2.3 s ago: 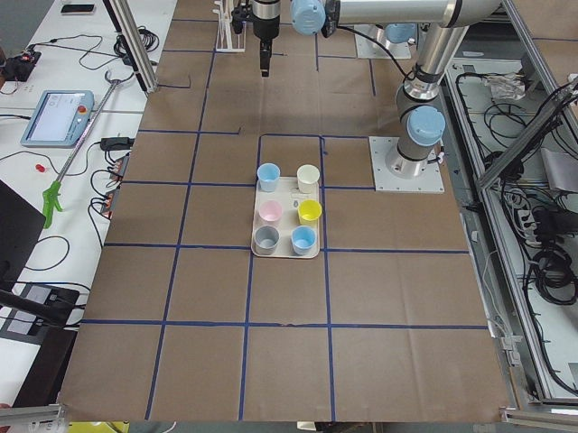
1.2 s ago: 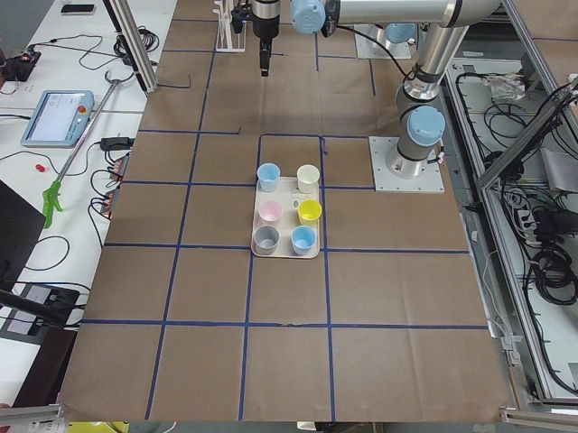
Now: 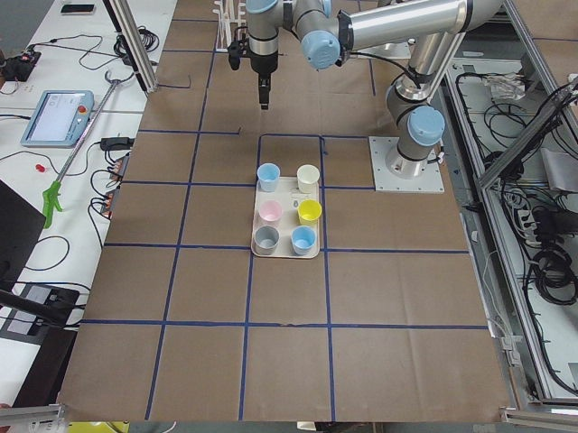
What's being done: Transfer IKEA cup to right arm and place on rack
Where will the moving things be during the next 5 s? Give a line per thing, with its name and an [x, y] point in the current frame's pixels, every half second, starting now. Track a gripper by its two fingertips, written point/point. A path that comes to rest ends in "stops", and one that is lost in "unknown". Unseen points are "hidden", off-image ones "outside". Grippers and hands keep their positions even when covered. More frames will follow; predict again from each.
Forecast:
light blue cup: [268, 178] [268, 178] [268, 178] [268, 178] [268, 178] [268, 178] [268, 178] [268, 176] [267, 174] [266, 169] [255, 144]
robot's left gripper: [265, 110]/[266, 90] [270, 135]/[271, 114] [271, 155]/[271, 135] [271, 168]/[272, 149] [274, 173]/[274, 154] [275, 175]/[275, 155] [275, 176]/[275, 157] [274, 174]/[274, 162] [272, 169]/[272, 169] [267, 160]/[267, 159] [258, 132]/[258, 131]
robot's right gripper: outside outside outside outside outside outside outside outside outside outside [261, 1]/[270, 8]

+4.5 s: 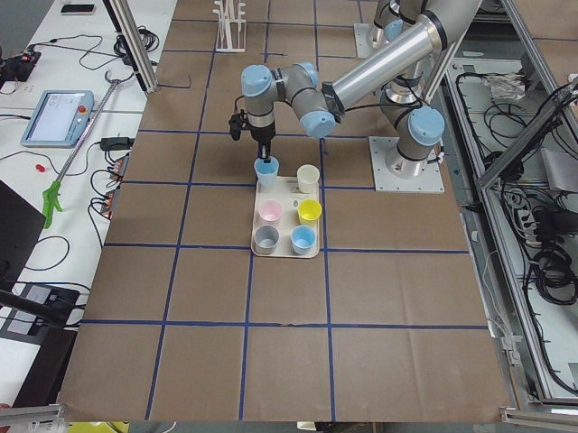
light blue cup: [266, 171] [256, 146] [245, 121] [217, 97] [204, 72] [216, 62] [229, 53] [234, 48] [239, 44] stops
robot's left gripper: [268, 162]/[268, 161] [259, 134]/[259, 134] [245, 110]/[245, 109] [219, 89]/[219, 88] [210, 66]/[211, 65] [225, 53]/[225, 53] [238, 47]/[238, 47] [244, 42]/[245, 42] [248, 38]/[248, 37] stops
robot's right gripper: outside [261, 1]/[270, 7] outside/[270, 8] outside/[266, 3] outside/[267, 4] outside/[270, 7] outside/[262, 9] outside/[257, 19] [240, 8]/[251, 26] [237, 19]/[248, 36] [234, 26]/[246, 43]

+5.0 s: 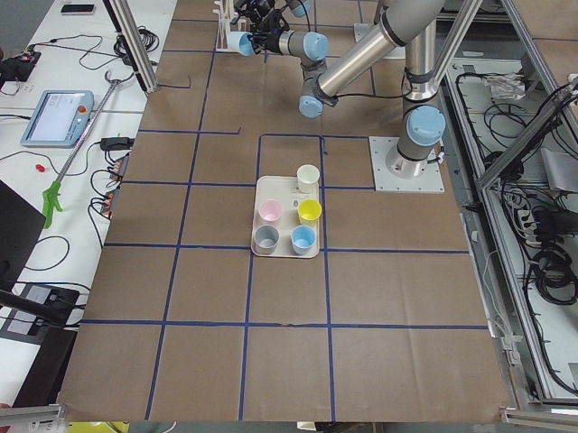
light blue cup: [240, 43] [240, 43] [240, 43] [240, 43] [240, 44] [239, 43] [237, 39] [234, 34] [228, 27] [220, 15] [211, 4]
robot's left gripper: [249, 38]/[249, 37] [249, 38]/[249, 38] [249, 38]/[249, 38] [249, 38]/[249, 38] [249, 38]/[249, 38] [248, 38]/[250, 36] [246, 39]/[251, 33] [242, 46]/[256, 30] [242, 62]/[254, 42] [245, 72]/[252, 50] [253, 83]/[254, 60]
robot's right gripper: [234, 26]/[246, 44] [230, 29]/[243, 46] [229, 34]/[242, 51] [229, 36]/[243, 53] [230, 37]/[242, 53] [230, 39]/[240, 52] [230, 39]/[240, 51] [228, 35]/[237, 48] [214, 15]/[223, 29] outside/[210, 6] outside

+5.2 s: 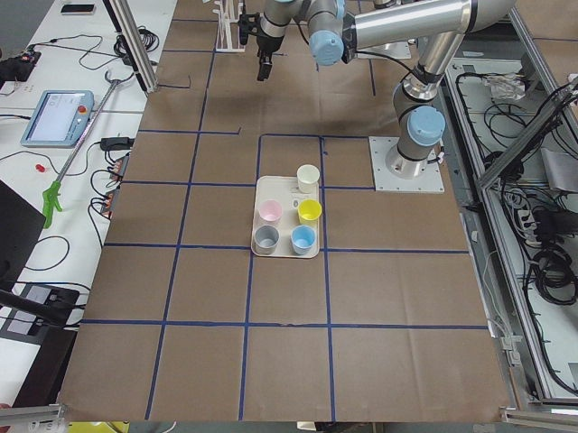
light blue cup: [208, 0] [208, 0] [208, 0] [209, 1] [210, 4] [211, 8] [213, 12] [214, 16] stops
robot's left gripper: [260, 81]/[260, 59] [273, 71]/[271, 52] [278, 72]/[276, 54] [286, 91]/[286, 74] [305, 132]/[303, 112] [316, 154]/[314, 133] [310, 165]/[309, 144] [307, 175]/[306, 155] [308, 178]/[308, 159] [309, 178]/[309, 167] [307, 172]/[307, 171]
robot's right gripper: outside outside outside outside [202, 1]/outside [206, 7]/outside [208, 10]/[207, 2] [210, 9]/outside [209, 6]/outside outside outside

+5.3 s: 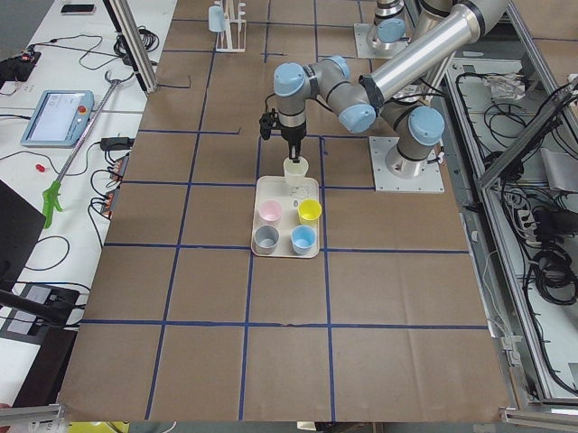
cream cup: [295, 171] [274, 144] [253, 120] [236, 103] [218, 86] [211, 73] [220, 65] [230, 58] [234, 54] stops
robot's left gripper: [297, 163]/[297, 162] [276, 128]/[276, 127] [254, 111]/[255, 110] [226, 101]/[226, 100] [214, 79]/[214, 78] [221, 67]/[221, 67] [230, 57]/[230, 56] [241, 52]/[242, 52] stops
robot's right gripper: outside outside outside/[222, 2] outside/[229, 14] [229, 15]/[237, 30] [235, 27]/[244, 41] [233, 25]/[245, 41] [230, 19]/[242, 36] [229, 17]/[241, 35] [230, 23]/[243, 40] [232, 29]/[245, 46]

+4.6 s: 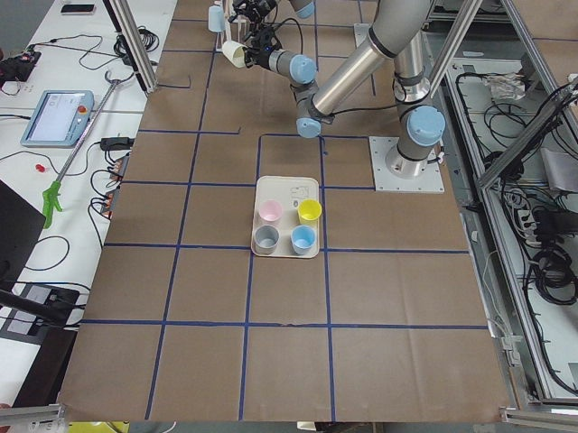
robot's right gripper: [230, 24]/[243, 42] [232, 30]/[245, 46] [233, 33]/[246, 49] [231, 38]/[244, 54] [226, 40]/[240, 56] [225, 43]/[239, 59] [226, 46]/[240, 61] [225, 45]/[239, 60] stops

